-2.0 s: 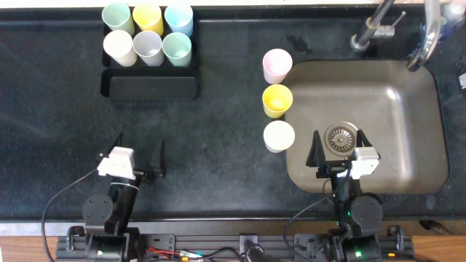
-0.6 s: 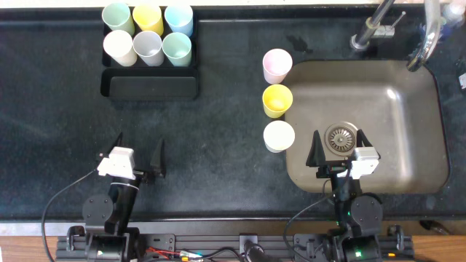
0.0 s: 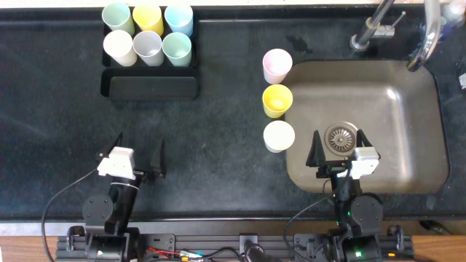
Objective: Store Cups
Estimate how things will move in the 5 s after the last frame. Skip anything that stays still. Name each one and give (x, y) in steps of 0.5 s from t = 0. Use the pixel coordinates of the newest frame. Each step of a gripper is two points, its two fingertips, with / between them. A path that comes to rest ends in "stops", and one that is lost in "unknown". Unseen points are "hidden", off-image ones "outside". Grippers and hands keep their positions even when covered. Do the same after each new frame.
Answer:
pink cup: (277, 66) (277, 66) (277, 66) (277, 66) (277, 66) (277, 66) (276, 66) (254, 58) (160, 21) (102, 45) (103, 69)
robot's left gripper: (121, 131)/(159, 137) (121, 131)/(158, 137) (114, 99)/(154, 106) (152, 27)/(193, 33) (218, 50)/(256, 48) (243, 49)/(278, 48) (253, 62)/(271, 61) (258, 60)/(259, 60) (148, 20)/(149, 19) (58, 47)/(59, 47) (85, 67)/(87, 67)

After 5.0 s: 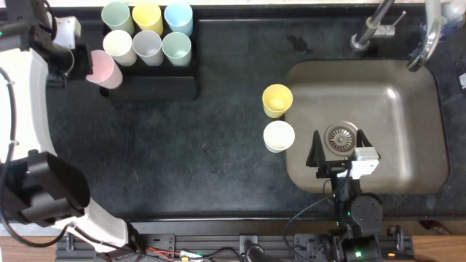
pink cup: (103, 69) (110, 73) (114, 78) (114, 79) (114, 79) (114, 79) (114, 79) (114, 79) hidden hidden (114, 79)
yellow cup: (277, 101) (277, 101) (277, 101) (277, 101) (277, 101) (277, 101) (277, 99) (278, 97) hidden hidden (142, 76)
robot's left gripper: (85, 67)/(87, 67) (93, 71)/(95, 71) (98, 75)/(101, 75) (96, 76)/(109, 73) (80, 58)/(113, 48) (220, 70)/(252, 67) (250, 88)/(278, 88) (264, 97)/(266, 97) (238, 63)/(240, 63) (124, 86)/(124, 85) (140, 89)/(140, 88)

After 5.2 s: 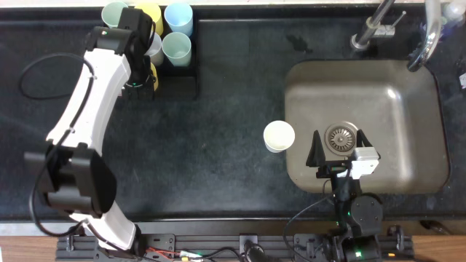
robot's left gripper: (142, 89)/(142, 88) (148, 92)/(148, 91) (146, 93)/(145, 92) (147, 101)/(145, 81) (101, 8)/outside outside/(129, 1) (81, 110)/(129, 111) (106, 130)/(144, 130) (109, 134)/(146, 133) stops

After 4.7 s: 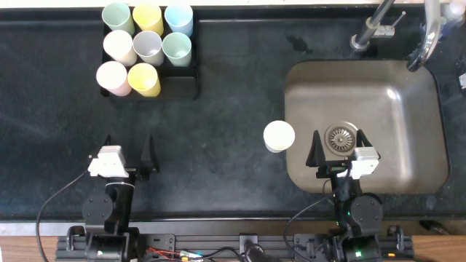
white cup: (279, 137) (279, 137) (279, 137) (279, 137) (279, 137) (282, 141) (282, 142) (270, 104) (245, 55) (192, 60) (174, 77)
robot's right gripper: (320, 132)/(360, 132) (318, 133)/(357, 134) (323, 108)/(370, 108) (296, 128)/(335, 127) (287, 140)/(323, 134) (294, 148)/(318, 144) (297, 142)/(297, 142) (297, 131)/(298, 131) (260, 48)/(260, 48) (206, 57)/(206, 57) (191, 78)/(191, 78)

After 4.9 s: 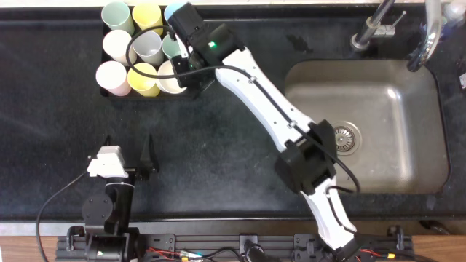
white cup: (173, 76) (180, 79) (182, 80) (184, 82) (181, 81) stops
robot's right gripper: (189, 75)/(189, 75) (196, 77)/(196, 77) (201, 81)/(201, 81) (199, 84)/(204, 82) (191, 75)/(209, 70) (239, 47)/(270, 36) (327, 87)/(378, 78) (324, 120)/(371, 113) (318, 129)/(361, 124) (313, 135)/(354, 130) (313, 135)/(353, 130)

